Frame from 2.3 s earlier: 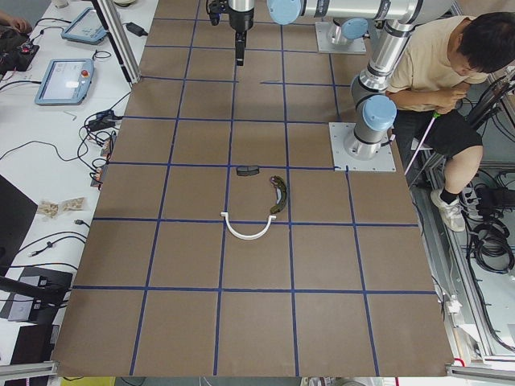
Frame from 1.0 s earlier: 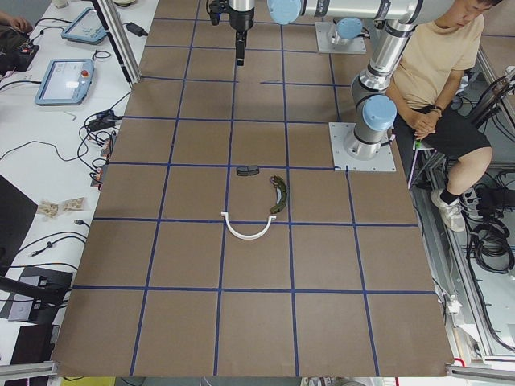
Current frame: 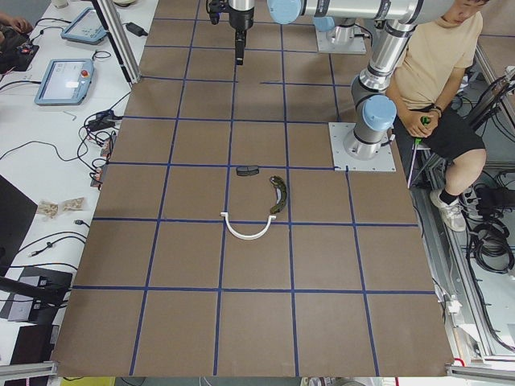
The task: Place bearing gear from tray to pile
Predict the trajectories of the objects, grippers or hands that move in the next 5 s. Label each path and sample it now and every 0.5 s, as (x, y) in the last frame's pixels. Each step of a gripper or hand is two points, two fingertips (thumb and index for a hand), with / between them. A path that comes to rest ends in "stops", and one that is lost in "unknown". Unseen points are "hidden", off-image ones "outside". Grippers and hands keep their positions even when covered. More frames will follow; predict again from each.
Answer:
green-handled reacher stick: (416, 151) (422, 150) (427, 149) (425, 146) (422, 143) (422, 145) (422, 149) stops
hand on the right: (424, 119)/(421, 126) (432, 116)/(426, 124) (438, 113)/(430, 122) (434, 107)/(427, 115) (430, 102)/(424, 108) (427, 102)/(422, 108) (425, 106)/(420, 112) stops
robot's right gripper: outside outside outside outside outside outside outside outside (257, 5)/(257, 3) (248, 43)/(249, 40) (242, 74)/(243, 71)

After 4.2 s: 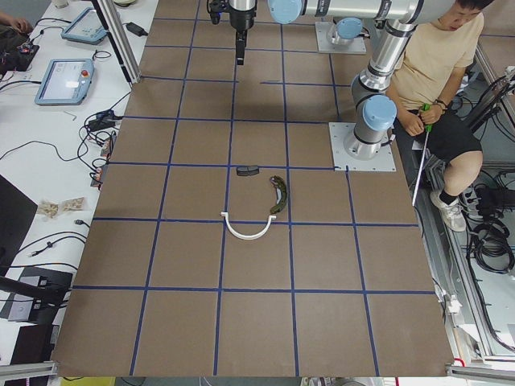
small black bearing gear: hidden hidden (240, 82) (239, 84) (238, 85) (238, 85) (238, 85) (238, 85) (236, 89) (232, 94) (228, 99)
robot's left gripper: (240, 66)/(242, 50) (240, 66)/(242, 50) (241, 66)/(242, 50) (240, 70)/(241, 54) (231, 69)/(233, 54) (228, 74)/(230, 61) (232, 84)/(234, 72) (238, 89)/(239, 77) (238, 89)/(239, 81) (236, 87)/(236, 83) (228, 100)/(229, 96)
robot's right gripper: (253, 19)/(253, 16) (245, 61)/(246, 58) (240, 74)/(241, 69) (238, 32)/(239, 23) outside outside outside outside outside outside outside

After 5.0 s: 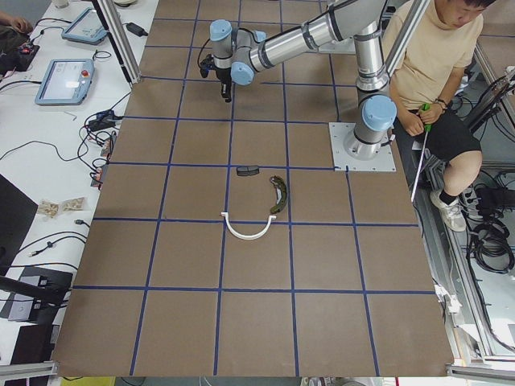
small black bearing gear: (228, 100) (232, 130) (236, 159) (237, 175) (237, 180) (237, 184) stops
small black bearing gear: hidden hidden (244, 69) hidden hidden hidden hidden (244, 80) (245, 82) (242, 85) (235, 87)
green-handled reacher stick: (421, 151) (421, 150) (420, 149) (421, 147) (423, 145) (424, 142) (434, 136) (439, 118) (436, 107) stops
hand on the right: (423, 109)/(418, 115) (423, 108)/(418, 115) (423, 108)/(418, 114) (425, 106)/(421, 113) (429, 104)/(425, 110) (434, 102)/(429, 107) (450, 84)/(444, 90) (463, 64)/(454, 71) (460, 60)/(451, 68) stops
robot's left gripper: (228, 102)/(229, 99) (236, 136)/(237, 132) (238, 161)/(239, 157) (237, 186)/(238, 181) (229, 182)/(233, 169) (214, 130)/(219, 114) (228, 93)/(229, 78) (242, 83)/(241, 70) (246, 86)/(243, 74) (246, 87)/(243, 76) (243, 83)/(242, 79)
robot's right gripper: outside (250, 23)/(251, 21) (243, 61)/(245, 59) (243, 76)/(244, 74) (232, 60)/(236, 52) (231, 5)/outside outside stops

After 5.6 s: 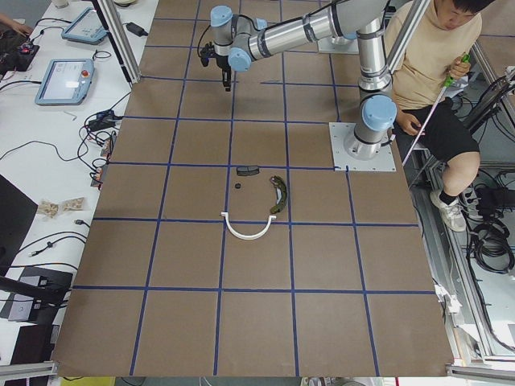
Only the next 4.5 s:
small black bearing gear: (228, 89) (223, 135) (229, 182) (235, 187) (241, 191) stops
robot's left gripper: (228, 91)/(229, 88) (223, 136)/(225, 132) (231, 187)/(233, 182) (240, 200)/(242, 194) (241, 194)/(242, 189) (240, 195)/(242, 187) (229, 185)/(234, 171) (222, 136)/(225, 120) (237, 89)/(237, 74) (245, 67)/(246, 51)

